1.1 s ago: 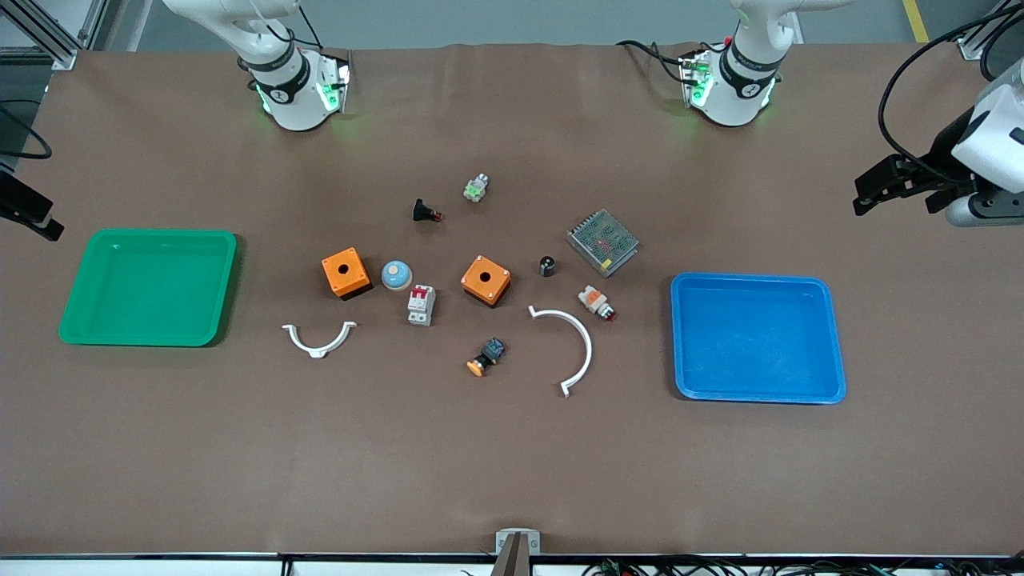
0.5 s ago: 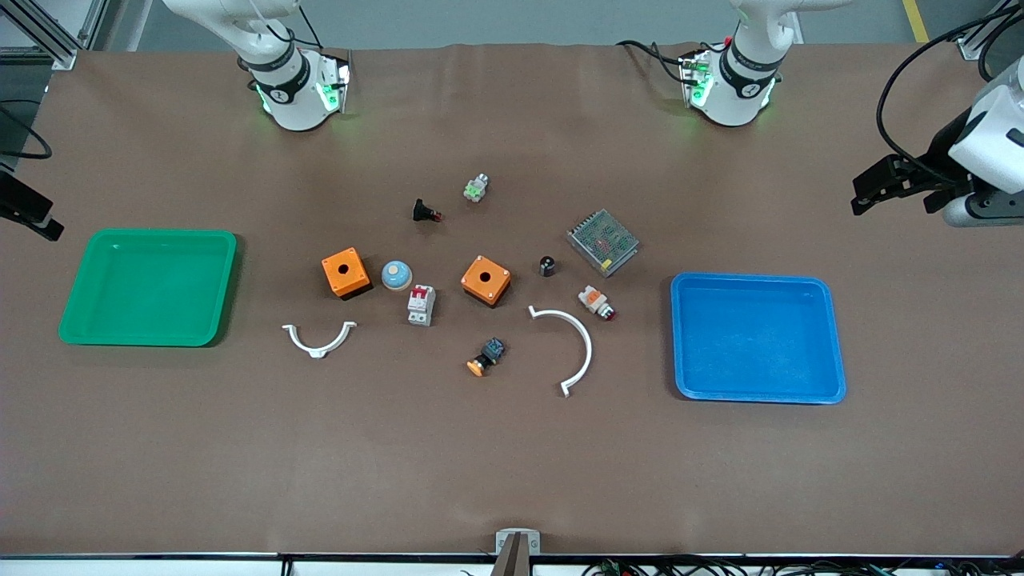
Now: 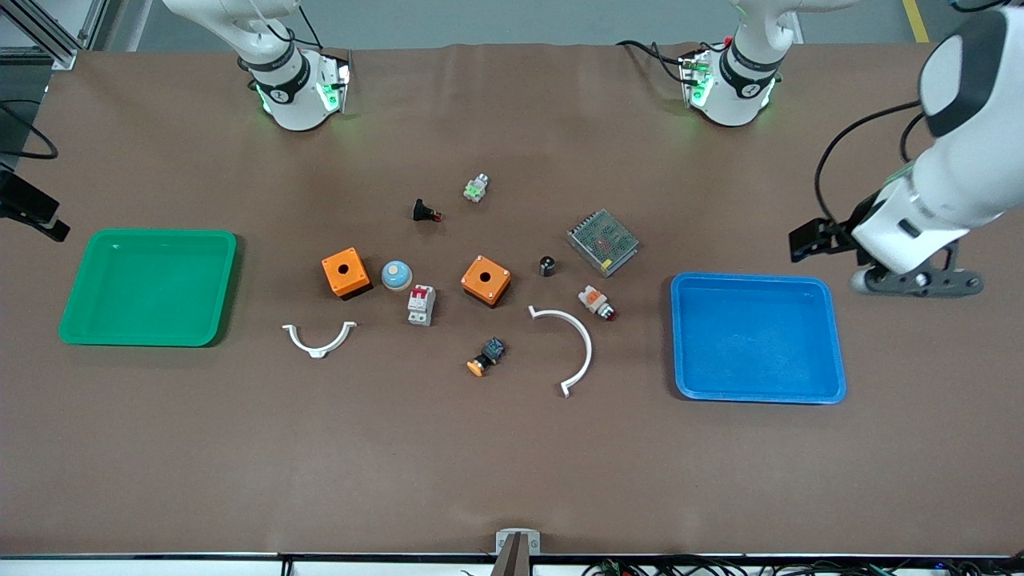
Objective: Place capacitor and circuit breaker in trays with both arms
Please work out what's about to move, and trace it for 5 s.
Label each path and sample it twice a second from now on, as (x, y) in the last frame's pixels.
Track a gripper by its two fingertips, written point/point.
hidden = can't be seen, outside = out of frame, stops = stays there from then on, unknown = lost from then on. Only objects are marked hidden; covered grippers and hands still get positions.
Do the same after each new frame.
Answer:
white and red circuit breaker: (421, 304) (421, 304) (421, 304) (421, 304) (421, 304) (421, 304) (421, 304) (417, 303) (358, 293) (229, 284) (111, 288)
small black cylindrical capacitor: (547, 266) (547, 266) (547, 266) (547, 266) hidden hidden hidden hidden hidden hidden (742, 323)
robot's left gripper: (795, 257)/(856, 259) (715, 297)/(770, 295) (629, 303)/(677, 293) (562, 297)/(603, 279) (539, 281)/(572, 263) (535, 277)/(561, 262) (535, 276)/(558, 262) (536, 272)/(554, 262) (548, 286)/(561, 278) (642, 309)/(656, 300) (736, 325)/(750, 316)
robot's right gripper: outside/(64, 236) (77, 259)/(143, 258) (199, 274)/(260, 269) (327, 300)/(375, 299) (369, 301)/(413, 302) (384, 308)/(426, 312) (400, 302)/(434, 307) (411, 303)/(428, 307) (361, 288)/(380, 294) (200, 276)/(222, 280) (90, 286)/(111, 287)

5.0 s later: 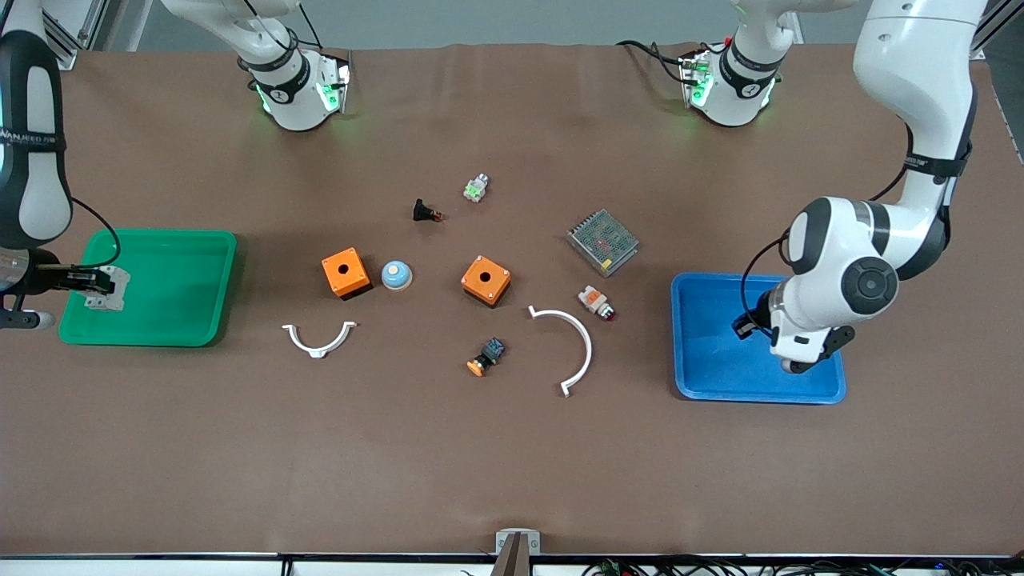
white and red circuit breaker: (106, 288) (116, 290) (135, 288) (146, 286) stops
small black cylindrical capacitor: (742, 323) (761, 326) stops
robot's left gripper: (739, 325)/(752, 316) (764, 334)/(776, 325) (757, 343)/(780, 328) (802, 346)/(841, 325) (894, 310)/(951, 297) (922, 249)/(988, 239) (872, 214)/(940, 209) (859, 188)/(927, 186) stops
robot's right gripper: (89, 287)/(110, 287) (100, 294)/(119, 294) (127, 286)/(145, 287) (122, 283)/(152, 284) (114, 281)/(156, 282) (125, 261)/(170, 262) (44, 238)/(106, 236) outside/(68, 233) (4, 237)/(73, 234) outside/(66, 234) outside/(65, 234)

